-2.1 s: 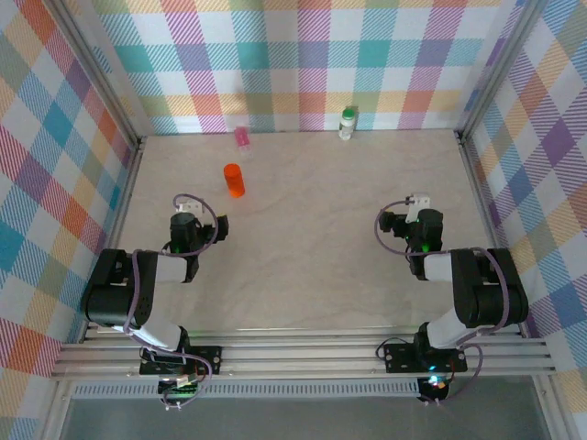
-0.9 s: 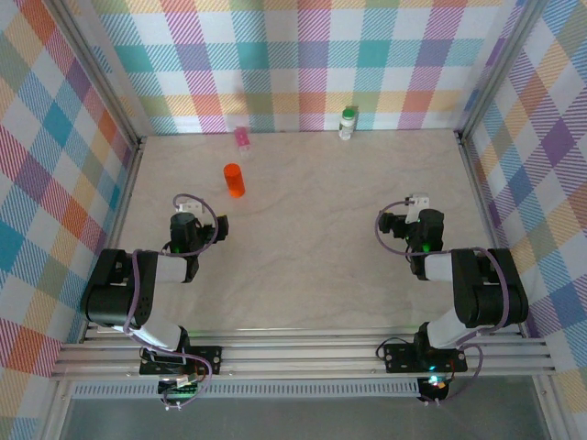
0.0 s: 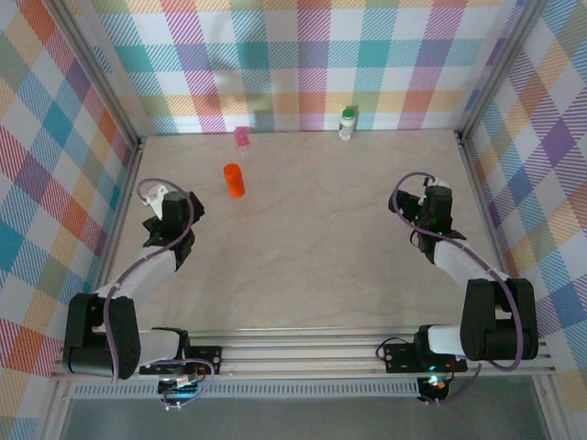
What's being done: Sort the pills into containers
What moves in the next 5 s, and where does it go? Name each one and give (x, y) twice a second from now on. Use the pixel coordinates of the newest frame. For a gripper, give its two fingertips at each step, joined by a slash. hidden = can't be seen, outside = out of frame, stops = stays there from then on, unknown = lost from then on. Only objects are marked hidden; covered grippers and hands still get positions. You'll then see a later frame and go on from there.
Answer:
robot's left gripper: (157, 217)/(186, 199) (174, 200)/(202, 182) (195, 183)/(224, 167) (260, 151)/(291, 141) (271, 142)/(299, 140) (256, 143)/(284, 142) (250, 150)/(277, 149) (239, 152)/(264, 147) (233, 151)/(255, 145) (230, 158)/(248, 153) (234, 156)/(245, 153)
robot's right gripper: (399, 194)/(429, 204) (378, 185)/(406, 192) (371, 183)/(399, 189) (376, 189)/(404, 195) (375, 189)/(402, 196) (373, 190)/(400, 197) (371, 191)/(396, 199) stops

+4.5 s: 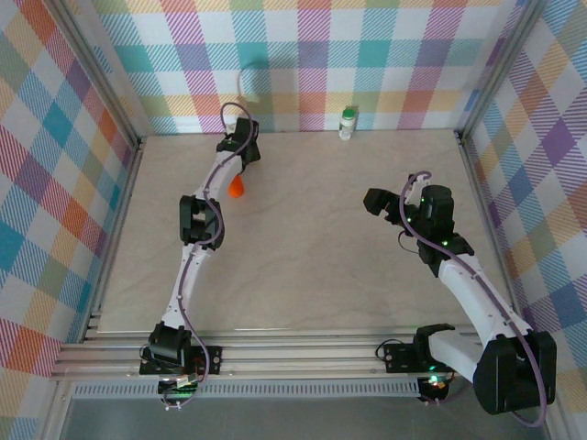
pink and clear pill organizer: hidden hidden hidden hidden (282, 180) (288, 196) (297, 217) (302, 230) stops
robot's left gripper: (230, 158)/(248, 153) (234, 156)/(245, 153) (235, 153)/(244, 151) (248, 119)/(259, 117) (272, 183)/(285, 182) (286, 233)/(298, 233) (292, 242)/(309, 240) (271, 219)/(292, 217) (184, 235)/(209, 226) (174, 252)/(202, 243) (198, 259)/(225, 253)
robot's right gripper: (368, 193)/(393, 201) (369, 193)/(393, 201) (369, 192)/(393, 200) (374, 191)/(399, 199) (380, 199)/(406, 206) (371, 219)/(396, 229) (361, 221)/(387, 231) (351, 209)/(379, 217) (303, 206)/(332, 207) (275, 203)/(306, 201) (289, 221)/(319, 218)

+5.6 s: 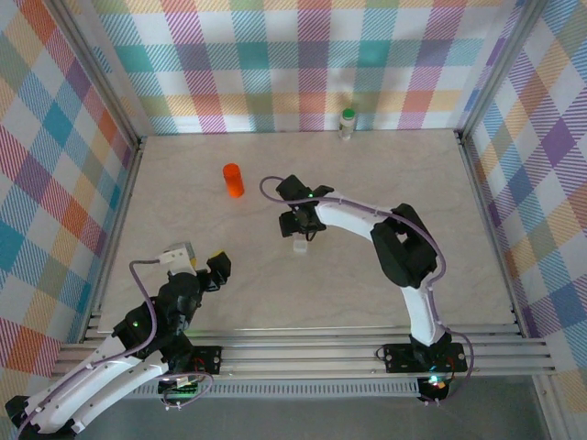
pink and clear pill organizer: (302, 230) (299, 230) (292, 234) (291, 242) (300, 248) (305, 252) (305, 252) (306, 251) (308, 247) (309, 244) (310, 242)
robot's left gripper: (195, 257)/(221, 251) (193, 257)/(219, 251) (186, 259)/(213, 251) (188, 256)/(215, 249) (194, 252)/(221, 244) (204, 247)/(231, 239) (213, 242)/(238, 236) (218, 244)/(242, 238) (230, 242)/(254, 241) (241, 231)/(264, 236) (259, 225)/(280, 240)
robot's right gripper: (288, 230)/(311, 225) (291, 232)/(307, 225) (284, 236)/(293, 227) (289, 253)/(291, 244) (311, 262)/(308, 246) (306, 244)/(313, 220) (311, 248)/(333, 238) (312, 248)/(332, 242) (312, 245)/(328, 241) (319, 235)/(334, 231) (321, 231)/(335, 228)

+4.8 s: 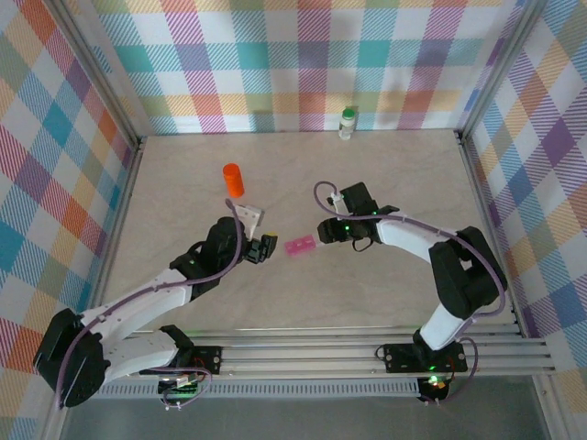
robot's left gripper: (248, 225)/(271, 235) (272, 231)/(288, 250) (279, 239)/(290, 261) (285, 235)/(294, 255) (285, 234)/(294, 253) (287, 237)/(294, 254) (286, 240)/(290, 249) (283, 240)/(288, 248) (278, 234)/(285, 244) (280, 227)/(291, 251) (282, 227)/(293, 250)

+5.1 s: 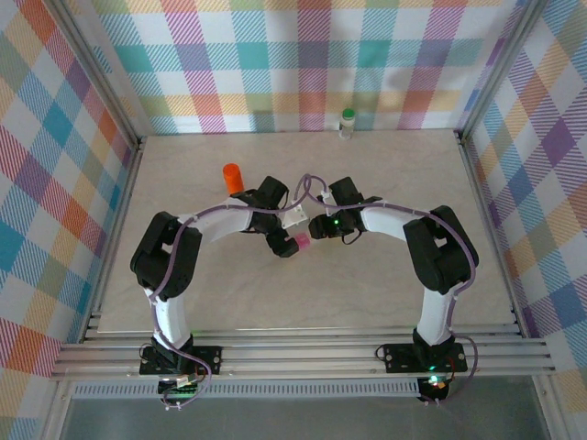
pink and clear pill organizer: (305, 239) (305, 237) (304, 236) (305, 236) (314, 234) stops
robot's left gripper: (281, 227)/(293, 248) (272, 218)/(284, 238) (270, 216)/(283, 235) (275, 190)/(292, 209) (243, 184)/(270, 195) (215, 196)/(246, 199) (195, 206)/(231, 202) (203, 178)/(234, 166) (212, 174)/(241, 166) (220, 177)/(237, 174) (212, 181)/(228, 178)
robot's right gripper: (314, 232)/(327, 230) (314, 231)/(328, 228) (314, 231)/(328, 228) (316, 228)/(329, 226) (327, 229)/(340, 230) (334, 205)/(352, 204) (338, 177)/(360, 173) (334, 204)/(357, 198) (333, 217)/(354, 205) stops

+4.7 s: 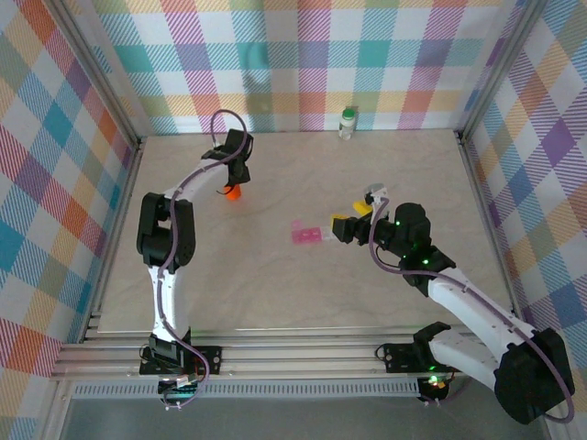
orange pill bottle: (231, 183) hidden hidden hidden hidden hidden hidden (301, 254) stops
robot's left gripper: (220, 178)/(235, 175) (210, 192)/(228, 188) (232, 221)/(250, 220) (272, 228)/(290, 231) (295, 241)/(311, 245) (293, 246)/(313, 252) (265, 230)/(301, 235) (203, 231)/(243, 231) (196, 242)/(236, 241) (178, 251)/(217, 247) (179, 248)/(218, 245)
robot's right gripper: (332, 216)/(353, 205) (332, 217)/(352, 207) (337, 210)/(357, 203) (357, 219)/(381, 217) (368, 230)/(395, 229) (370, 234)/(397, 233) (364, 228)/(392, 227) (321, 223)/(346, 219) (290, 209)/(317, 201) (297, 226)/(325, 215) (288, 255)/(314, 243)

